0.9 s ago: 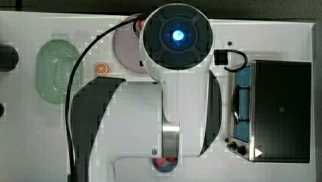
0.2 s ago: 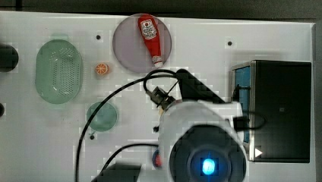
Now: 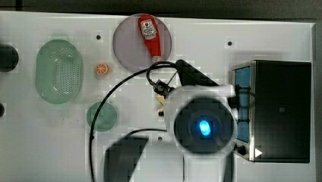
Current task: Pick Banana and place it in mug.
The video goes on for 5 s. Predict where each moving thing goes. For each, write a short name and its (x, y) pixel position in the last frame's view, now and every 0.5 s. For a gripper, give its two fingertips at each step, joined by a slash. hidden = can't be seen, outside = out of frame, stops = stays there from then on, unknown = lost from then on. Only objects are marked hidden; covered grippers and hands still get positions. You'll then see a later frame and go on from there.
peeled yellow toy banana: (167, 104) hidden hidden hidden hidden hidden hidden (117, 127) (104, 120) hidden (103, 117)
robot gripper: (169, 118)/(202, 103) (161, 105)/(189, 105) (156, 99)/(179, 107) (160, 103)/(173, 106) (164, 103)/(175, 107) (167, 104)/(179, 108) (155, 110)/(168, 114) (118, 120)/(129, 128) (99, 115)/(109, 124) (97, 112)/(106, 120) (94, 109)/(110, 124)

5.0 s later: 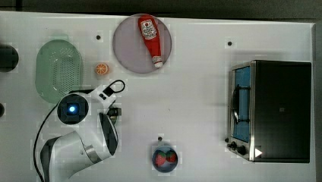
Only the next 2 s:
robot gripper: (94, 109)/(110, 124) (93, 108)/(114, 128) (131, 120)/(152, 146) (214, 142)/(248, 115) (210, 134)/(248, 110)

